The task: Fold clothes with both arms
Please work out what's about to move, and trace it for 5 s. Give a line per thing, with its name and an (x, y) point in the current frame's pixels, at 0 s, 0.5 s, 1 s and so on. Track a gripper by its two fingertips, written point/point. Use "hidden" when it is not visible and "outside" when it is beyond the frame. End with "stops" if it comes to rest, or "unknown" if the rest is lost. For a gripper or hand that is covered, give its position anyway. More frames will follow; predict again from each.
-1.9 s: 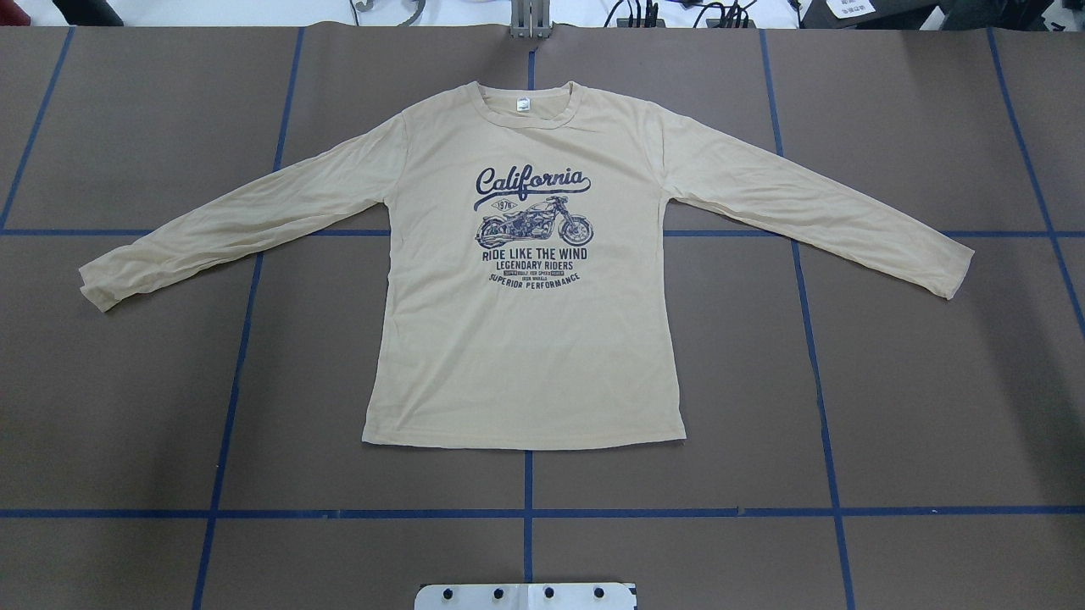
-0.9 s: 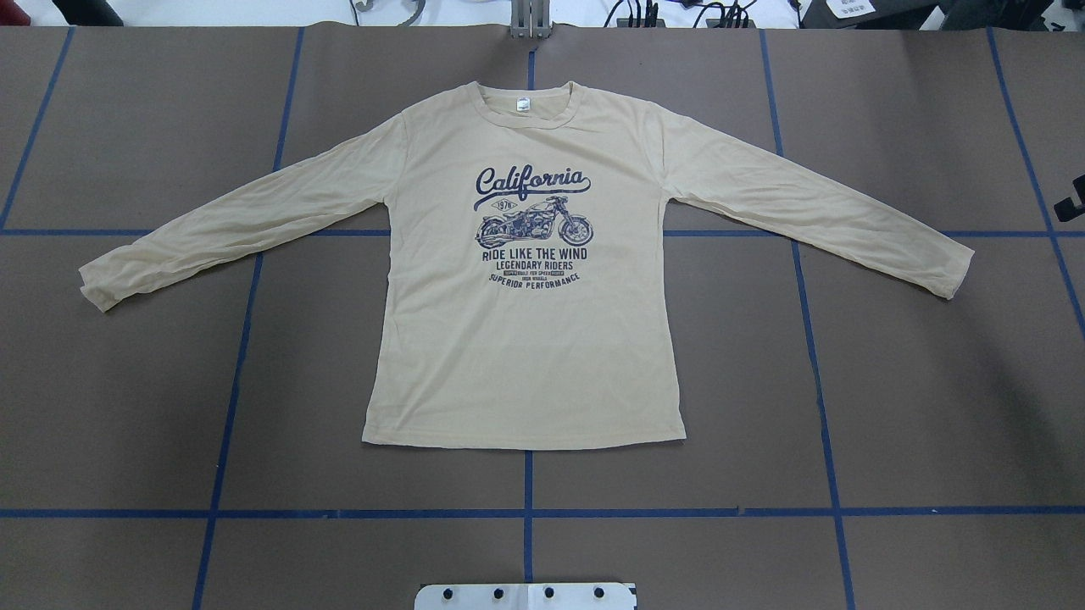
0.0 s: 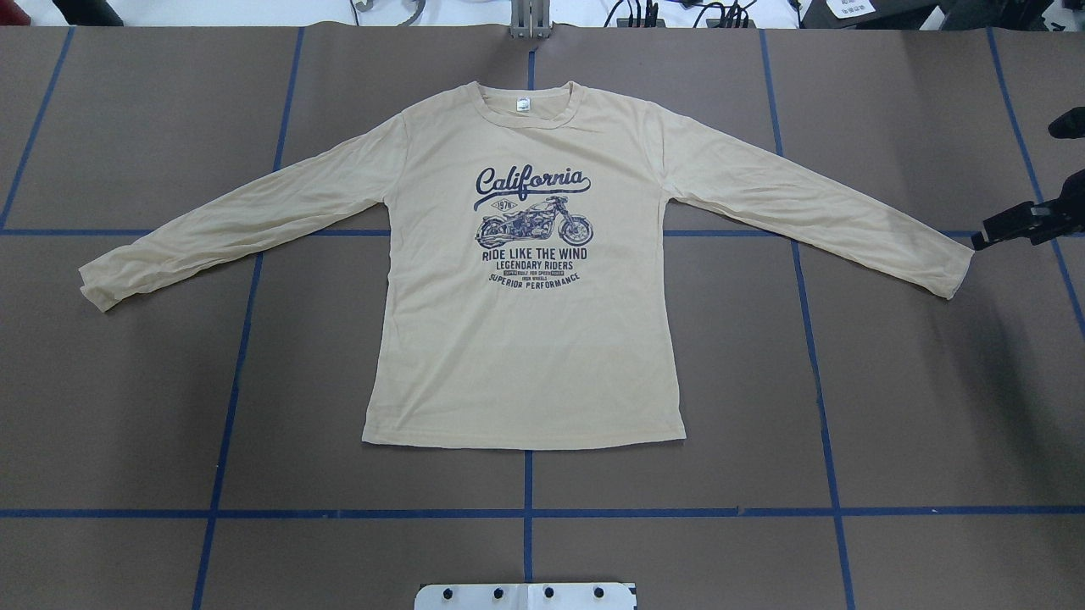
cream long-sleeve shirt: (526, 259) (526, 259) (526, 259) (526, 259) (526, 259) (525, 258) (518, 256) (507, 256) (499, 258) stops
robot's right gripper: (976, 245)/(1030, 239) (941, 261)/(995, 254) (932, 268)/(986, 261) (928, 277)/(981, 270) (928, 274)/(963, 270) (932, 252)/(934, 252) (877, 188)/(878, 188) (722, 101)/(723, 101) (554, 75)/(555, 75) (486, 98)/(487, 98) (477, 134)/(496, 133)

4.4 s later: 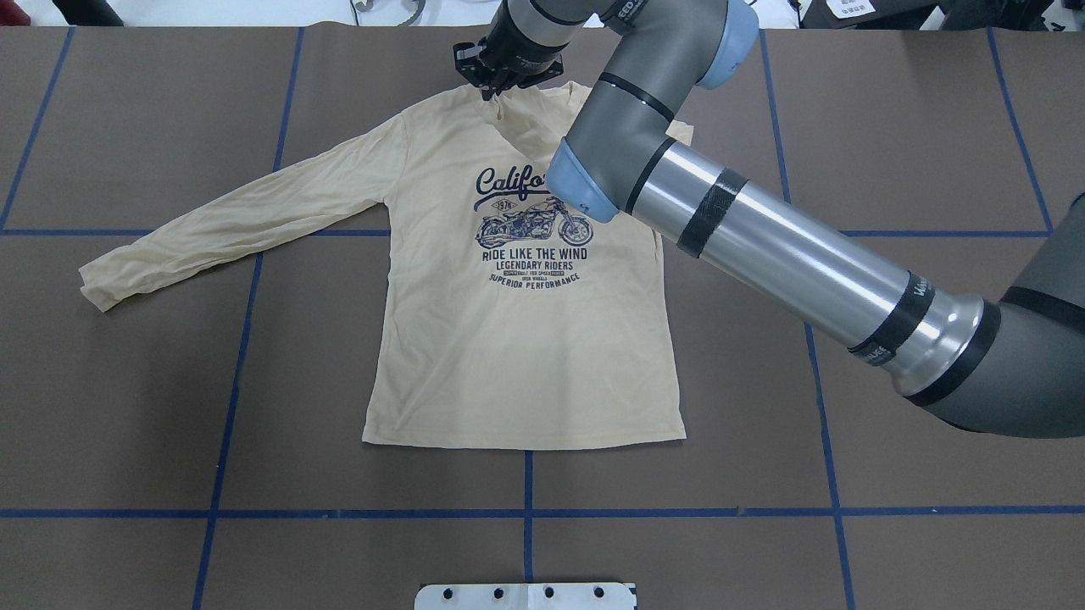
robot's right gripper: (488, 94)/(489, 94) (480, 132)/(494, 131) (454, 133)/(510, 136) (464, 138)/(527, 143) (475, 152)/(535, 154) (463, 163)/(520, 162) (465, 164)/(512, 162) (475, 169)/(509, 167) (471, 166)/(483, 165) (460, 165)/(460, 165) (442, 163)/(442, 163)

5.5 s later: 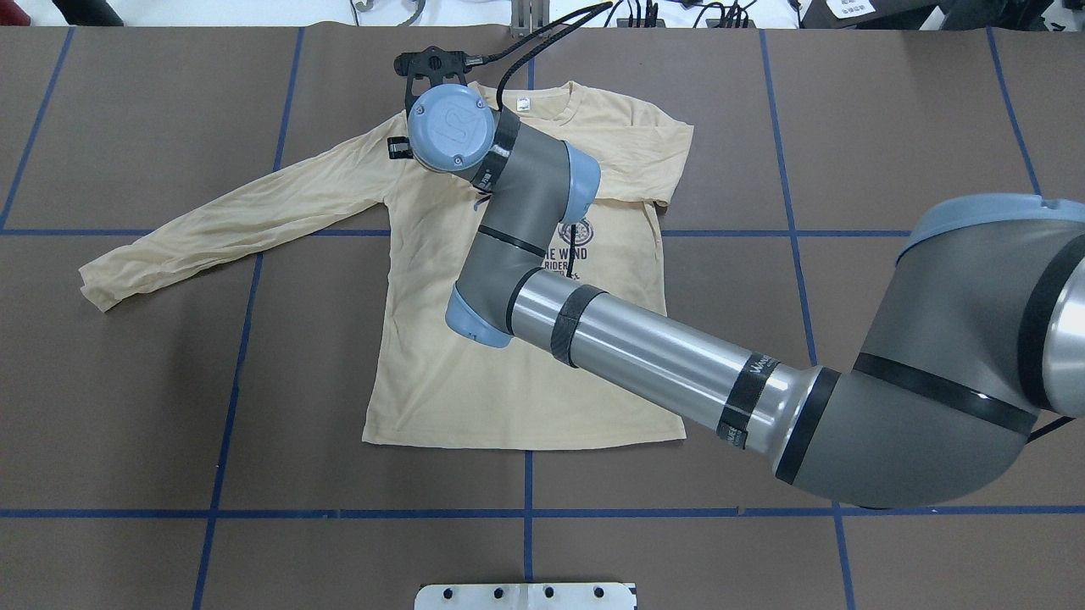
robot's left gripper: outside outside outside outside/(18, 155) (35, 197)/(96, 195) (63, 256)/(123, 248) (48, 270)/(108, 261) (54, 270)/(114, 261) (68, 278)/(123, 271) (72, 281)/(120, 275) (76, 282)/(114, 277)
robot's right gripper: (435, 151)/(435, 151) (424, 134)/(425, 134) (392, 136)/(432, 134) (398, 124)/(463, 121) (488, 121)/(554, 118) (569, 128)/(634, 121) (577, 131)/(643, 124) (581, 134)/(646, 126) (585, 138)/(650, 130) stops

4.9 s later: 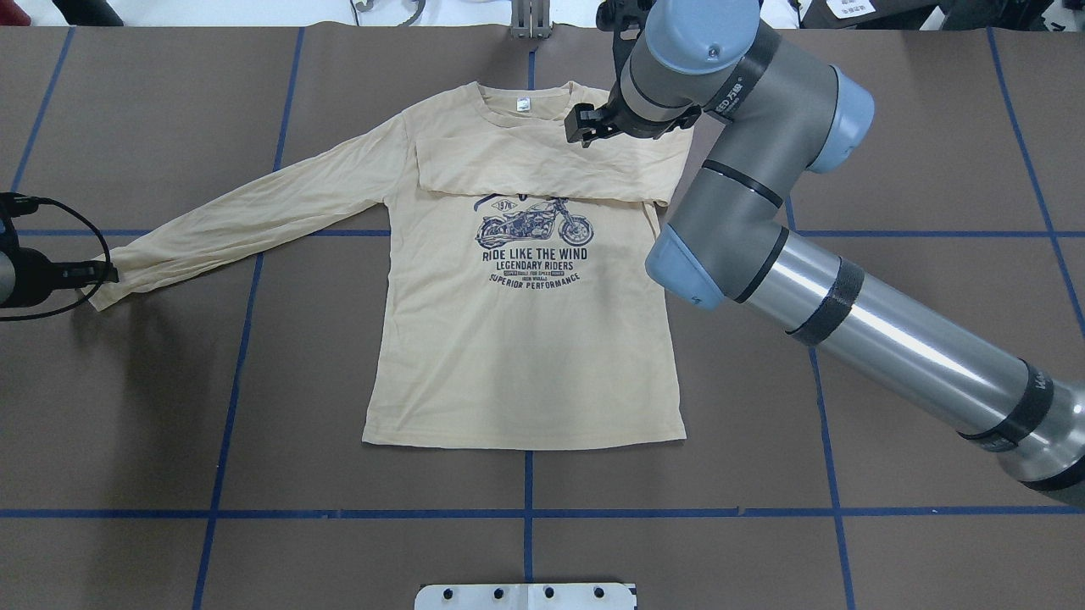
cream long-sleeve shirt: (490, 263) (490, 263) (490, 263) (495, 263) (508, 264) (519, 266) (526, 268) stops
robot's left gripper: (76, 282)/(114, 277) (86, 279)/(111, 277) (104, 275)/(106, 275) (157, 253)/(159, 253) (289, 170)/(291, 170) (435, 105)/(437, 104) (514, 65)/(516, 64) (562, 107)/(563, 106) (563, 135)/(565, 134) (587, 164)/(590, 163) (615, 211)/(659, 196)
robot's right gripper: (586, 141)/(650, 133) (588, 143)/(652, 135) (593, 145)/(657, 137) (631, 149)/(695, 141) (740, 163)/(804, 159) (826, 171)/(890, 164) (845, 168)/(910, 159) stops

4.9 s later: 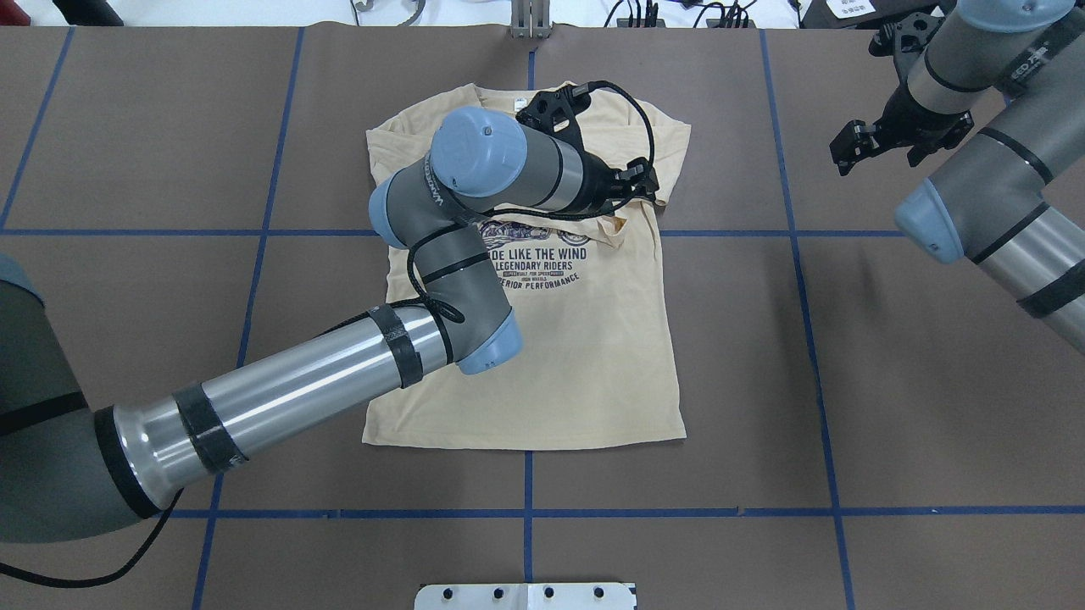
robot's left gripper: (614, 206)/(646, 195) (603, 202)/(660, 183) (528, 221)/(583, 203) (419, 261)/(481, 251) (381, 278)/(444, 270) stops
robot's right gripper: (843, 171)/(907, 162) (831, 166)/(894, 158) (781, 177)/(843, 178) (725, 255)/(788, 263) (660, 358)/(721, 369) (651, 419)/(711, 427) (652, 432)/(706, 439) (656, 438)/(692, 442) (657, 443)/(689, 446) (672, 448)/(672, 448) (672, 448)/(672, 448)

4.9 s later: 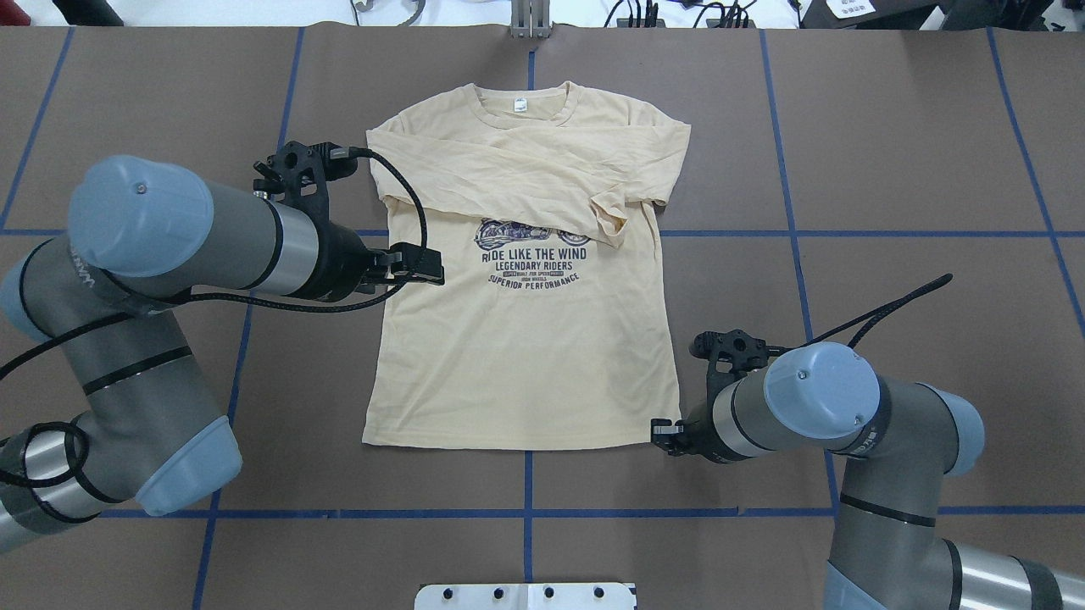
robot's right gripper: (672, 448)/(672, 448) (671, 450)/(671, 450) (669, 452)/(669, 452) (655, 446)/(674, 448) (633, 433)/(695, 439) (634, 427)/(695, 433) (641, 425)/(695, 431) (652, 427)/(683, 430) (655, 427)/(687, 431) (658, 427)/(690, 431) (664, 430)/(688, 433)

